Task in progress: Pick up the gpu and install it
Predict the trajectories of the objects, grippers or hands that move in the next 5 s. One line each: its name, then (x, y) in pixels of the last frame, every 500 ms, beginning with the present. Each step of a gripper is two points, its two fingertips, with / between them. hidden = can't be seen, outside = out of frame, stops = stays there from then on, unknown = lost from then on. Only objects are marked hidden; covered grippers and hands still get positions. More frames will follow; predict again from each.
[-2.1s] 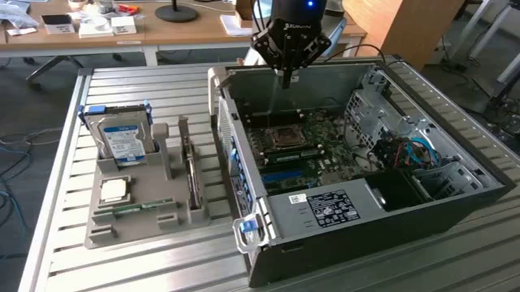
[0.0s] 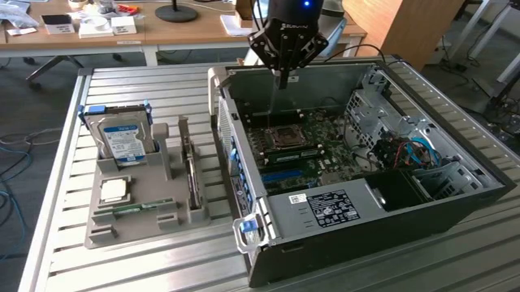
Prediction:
gripper: (281, 83)/(280, 83) (280, 83)/(279, 83) (278, 83)/(278, 83) (277, 84)/(277, 84) (275, 84)/(275, 84) (273, 84)/(273, 84) (267, 85)/(267, 85) (261, 86)/(261, 86) (256, 86)/(256, 86) (251, 87)/(251, 87) (247, 87)/(246, 87)

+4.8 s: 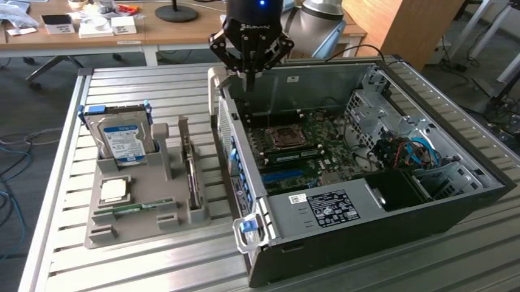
gripper: (248, 87)/(248, 87) (244, 87)/(244, 87) (241, 88)/(240, 88) (236, 88)/(236, 88) (231, 89)/(231, 89) (225, 90)/(224, 90) (217, 91)/(217, 91) (209, 92)/(209, 92) (202, 93)/(201, 93) stops

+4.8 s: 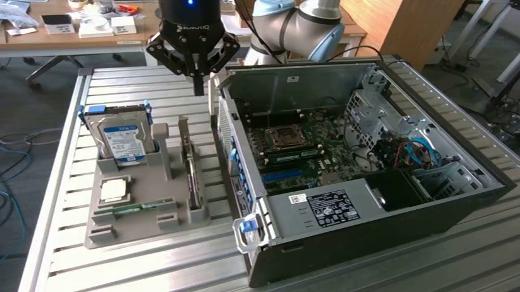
gripper: (199, 93)/(199, 93) (196, 93)/(196, 93) (191, 94)/(191, 94) (189, 94)/(189, 94) (187, 94)/(187, 94) (186, 94)/(185, 94) stops

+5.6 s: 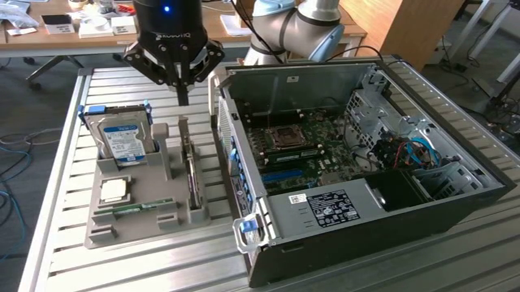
gripper: (184, 104)/(184, 104) (185, 108)/(184, 108) (184, 111)/(184, 111) (184, 113)/(183, 113) (182, 114)/(182, 114) (180, 114)/(179, 114) (179, 114)/(178, 114) (179, 114)/(178, 114) (179, 114)/(178, 114) (183, 114)/(174, 115) (190, 113)/(167, 115)

